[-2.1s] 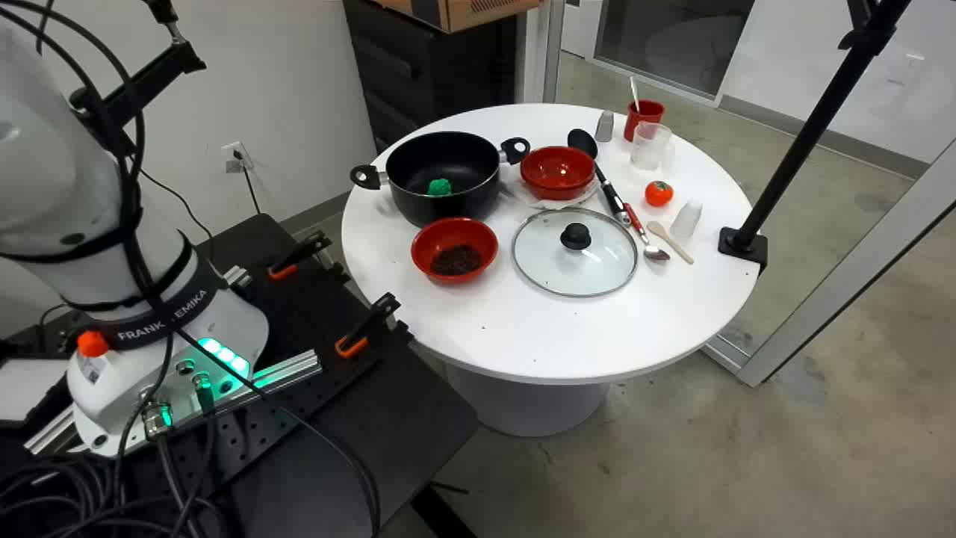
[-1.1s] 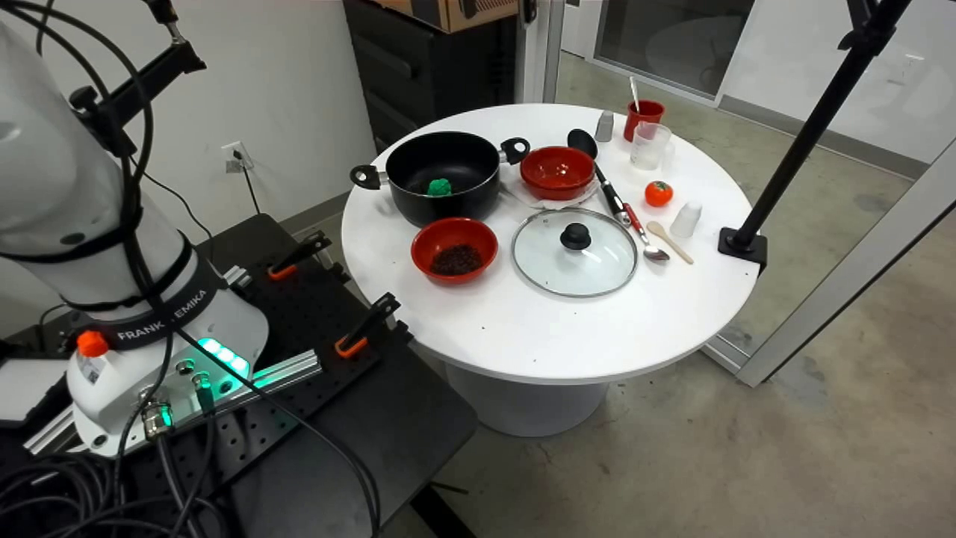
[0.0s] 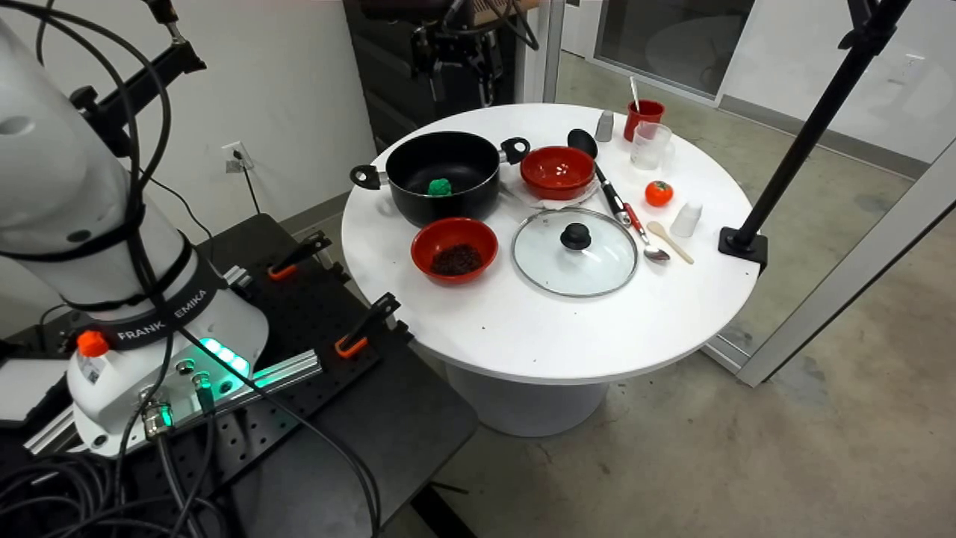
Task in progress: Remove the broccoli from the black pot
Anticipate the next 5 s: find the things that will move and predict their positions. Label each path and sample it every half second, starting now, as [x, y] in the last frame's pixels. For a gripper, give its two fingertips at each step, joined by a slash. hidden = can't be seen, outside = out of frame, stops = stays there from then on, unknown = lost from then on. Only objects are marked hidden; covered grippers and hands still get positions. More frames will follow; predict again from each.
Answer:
gripper: [487, 106]/[444, 101] [460, 114]/[418, 110] [463, 119]/[421, 115] [471, 126]/[431, 119] [461, 135]/[423, 130] [456, 156]/[420, 153] [454, 176]/[419, 173] [456, 182]/[421, 178] [461, 184]/[426, 181] [459, 197]/[432, 195] [454, 194]/[437, 193]

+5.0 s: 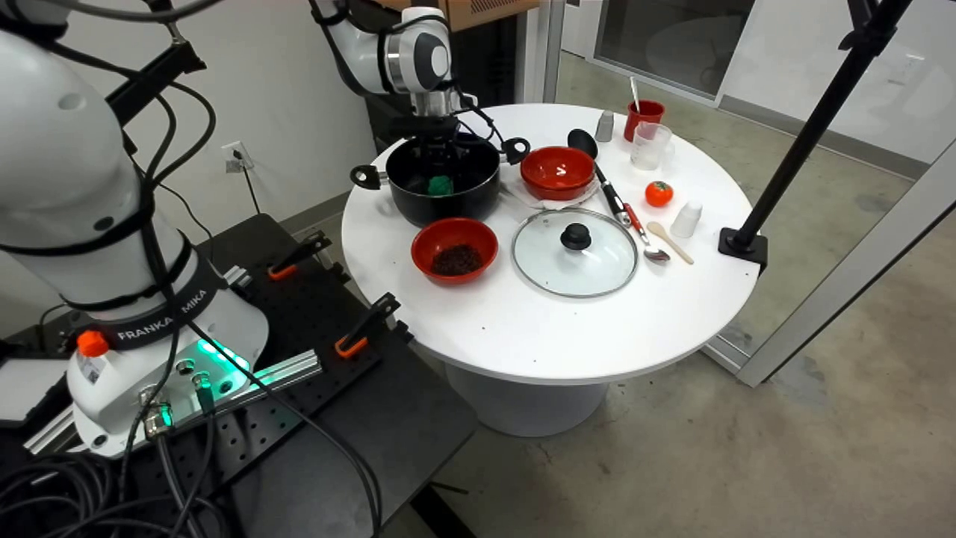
green toy broccoli: [441, 185] [443, 156] [454, 105] [511, 117] [563, 136] [583, 189] [590, 245] [584, 271] [578, 298] [573, 315] [573, 313]
gripper: [454, 194]/[437, 193] [456, 164]/[438, 163] [470, 114]/[451, 112] [533, 110]/[514, 104] [579, 149]/[563, 140] [596, 211]/[584, 197] [601, 265]/[591, 249] [585, 309]/[577, 292] [578, 335]/[571, 318] [584, 333]/[574, 308] [601, 308]/[585, 276]

